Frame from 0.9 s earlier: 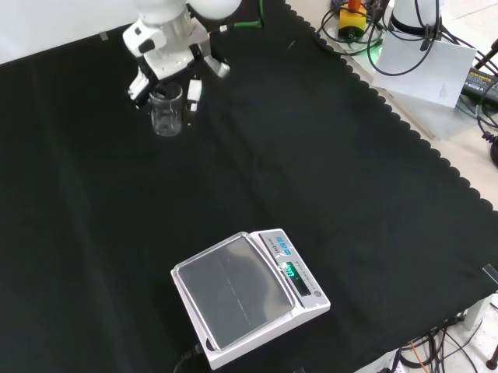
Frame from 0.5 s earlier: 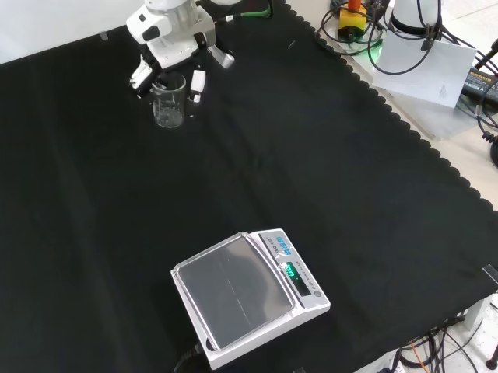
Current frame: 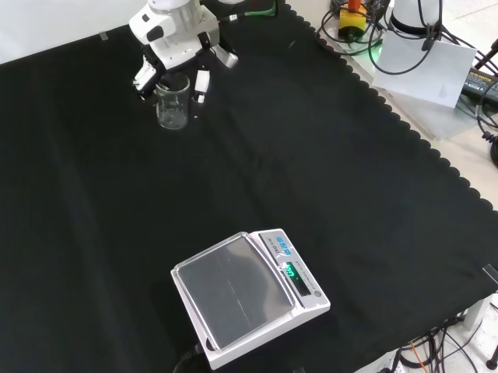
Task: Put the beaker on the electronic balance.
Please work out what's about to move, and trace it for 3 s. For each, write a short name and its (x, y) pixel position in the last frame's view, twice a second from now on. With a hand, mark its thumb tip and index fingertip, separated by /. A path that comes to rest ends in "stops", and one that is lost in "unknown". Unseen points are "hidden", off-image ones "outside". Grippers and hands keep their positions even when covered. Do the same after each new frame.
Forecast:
clear glass beaker: (173, 102) (181, 130) (195, 175) (217, 220) (226, 244) (229, 259) (230, 264)
five-fingered robot hand: (195, 109)/(151, 98) (205, 137)/(158, 128) (219, 180)/(171, 177) (241, 223)/(194, 228) (250, 245)/(204, 253) (255, 259)/(207, 270) (256, 265)/(206, 277)

